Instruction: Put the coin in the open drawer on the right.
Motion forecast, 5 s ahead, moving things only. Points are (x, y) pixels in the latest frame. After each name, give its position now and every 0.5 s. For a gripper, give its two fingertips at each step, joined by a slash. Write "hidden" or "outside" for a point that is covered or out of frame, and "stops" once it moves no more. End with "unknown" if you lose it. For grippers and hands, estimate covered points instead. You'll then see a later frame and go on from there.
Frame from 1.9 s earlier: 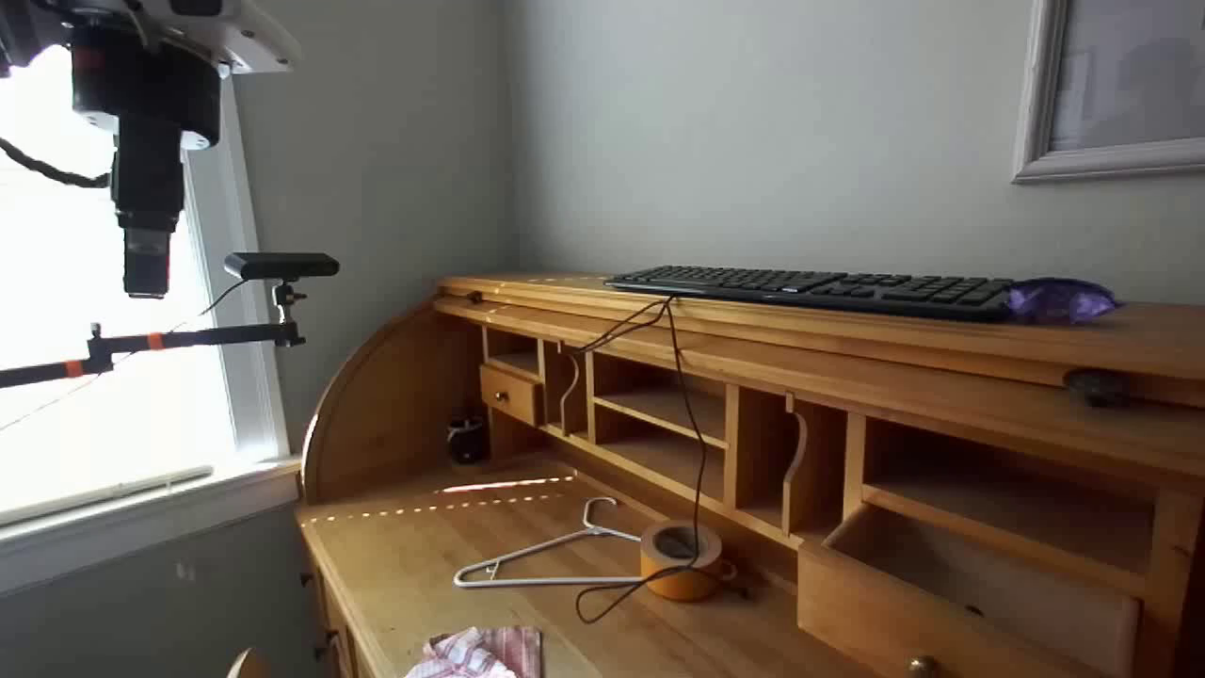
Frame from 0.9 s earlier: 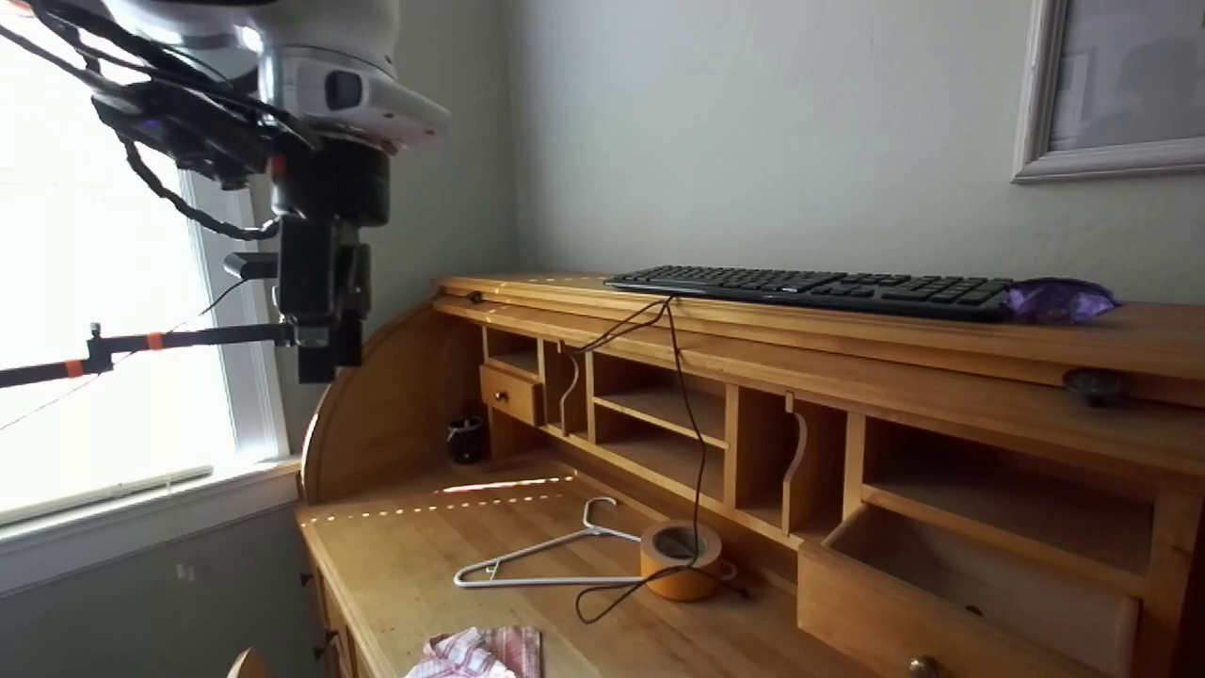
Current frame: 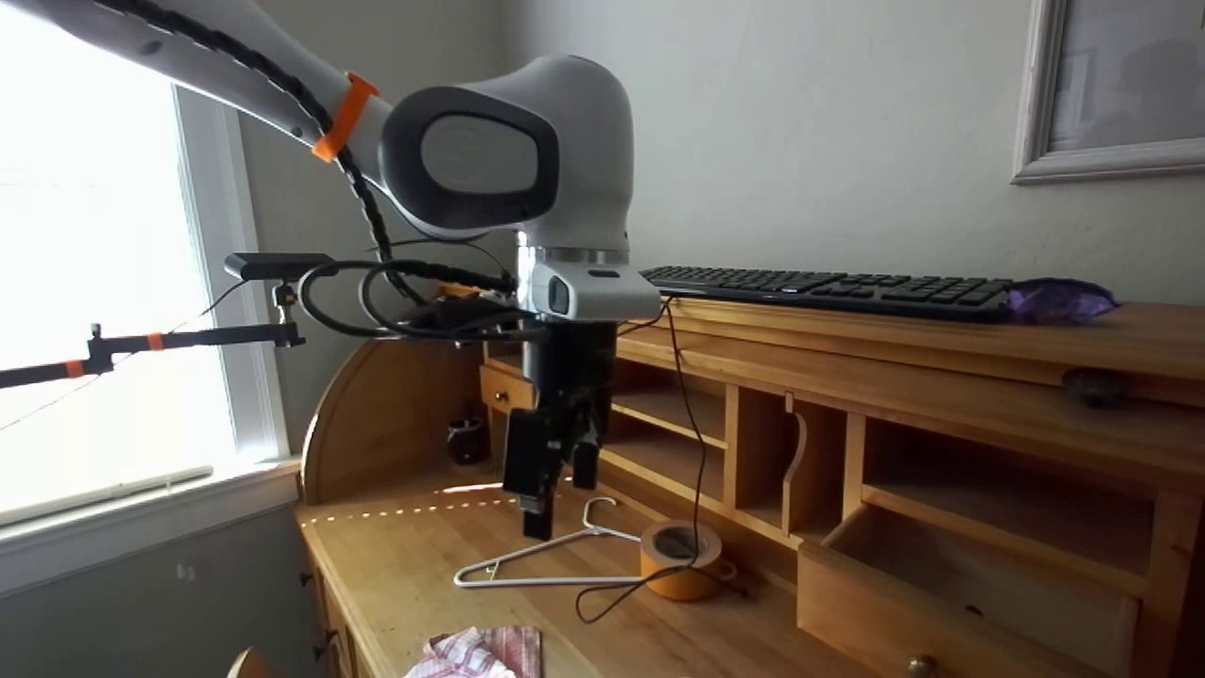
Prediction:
gripper: (540, 538)/(583, 492) (559, 547)/(601, 501) (599, 592)/(625, 536) (670, 643)/(670, 578) (679, 657)/(674, 592) outside/(667, 621) outside/(685, 648) outside/(701, 651) outside/(701, 673) outside outside

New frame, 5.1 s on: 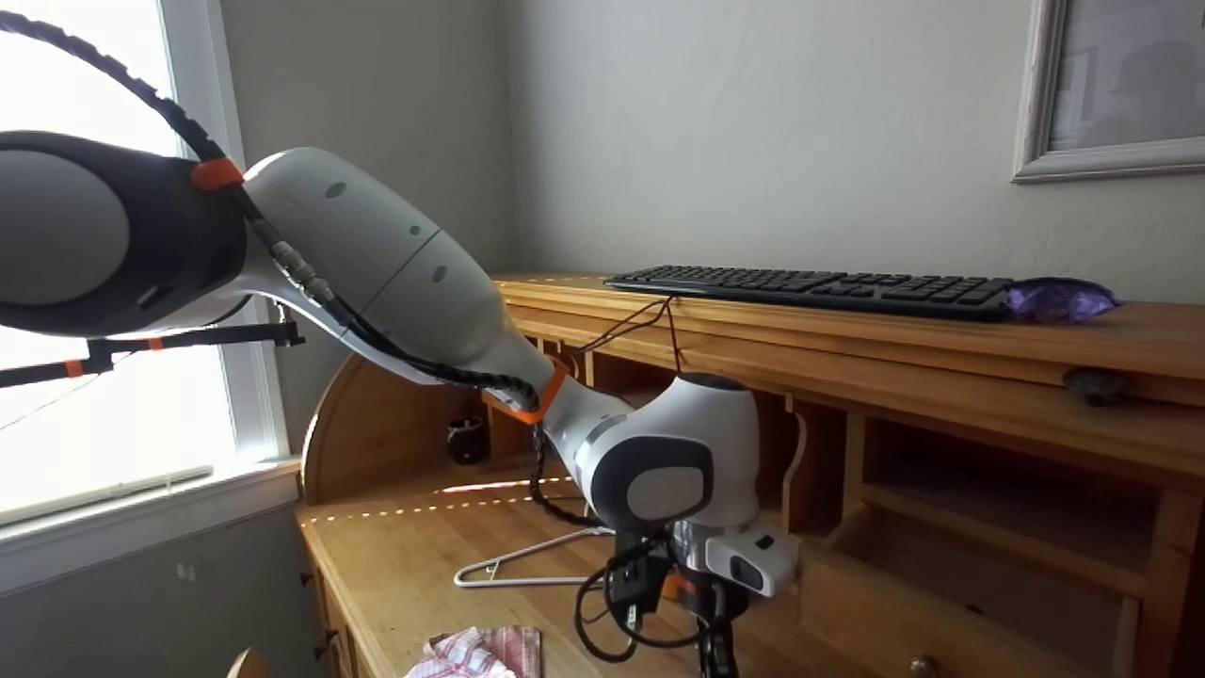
gripper: outside outside outside outside outside/(713, 661) outside/(716, 676) outside outside outside outside outside

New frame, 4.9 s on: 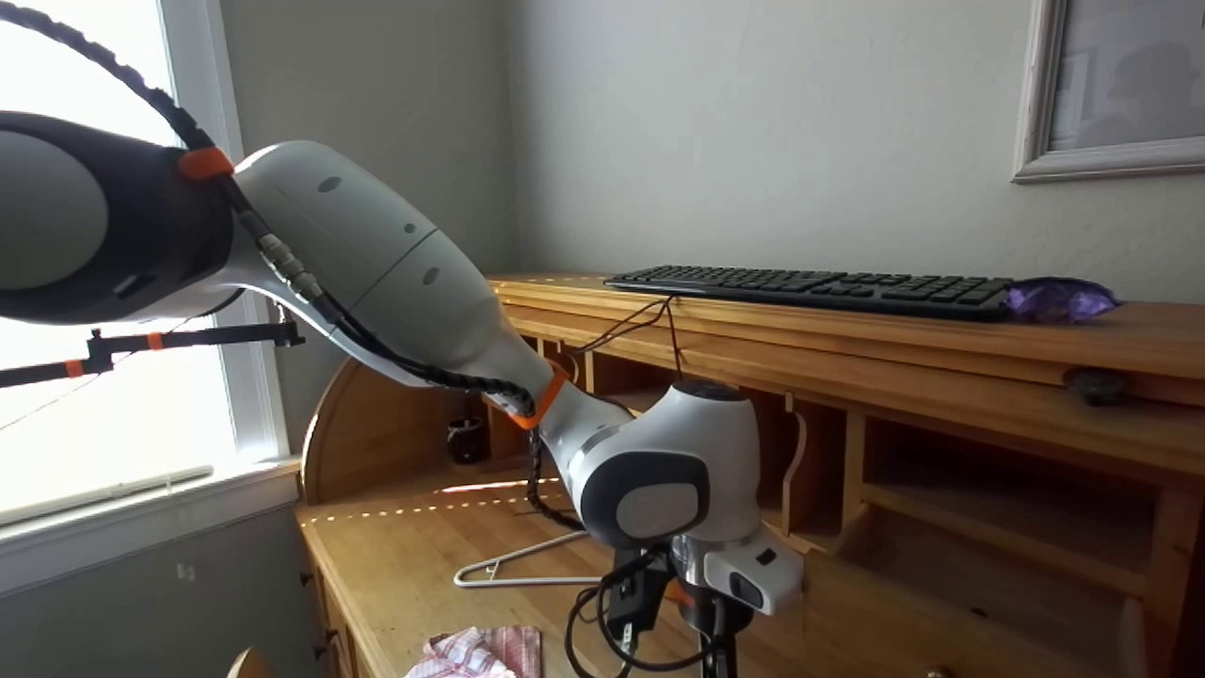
gripper: outside outside outside (686, 670)/(684, 653) (706, 612)/(706, 594) (754, 568)/(753, 548) (768, 522)/(766, 501) (825, 509)/(823, 486) (863, 514)/(859, 491) (899, 530)/(894, 507) (913, 548)/(902, 509)

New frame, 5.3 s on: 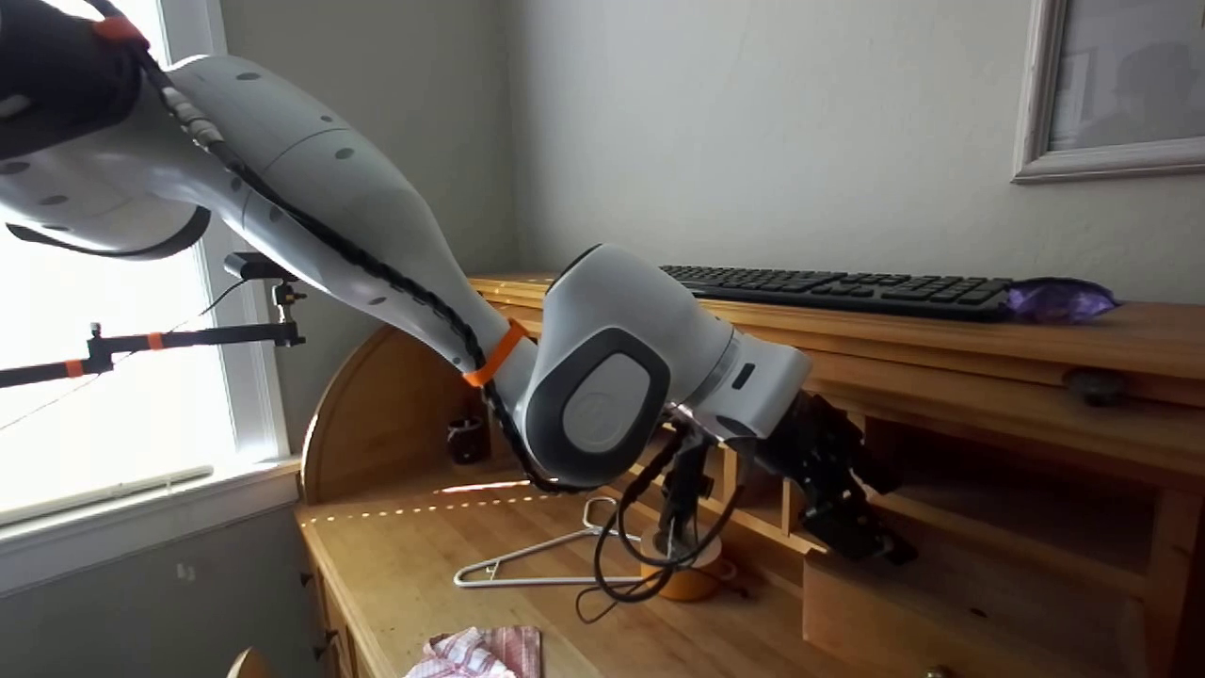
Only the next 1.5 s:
gripper: (909, 556)/(893, 493) (887, 541)/(862, 467) (828, 514)/(801, 453) (697, 523)/(686, 475)

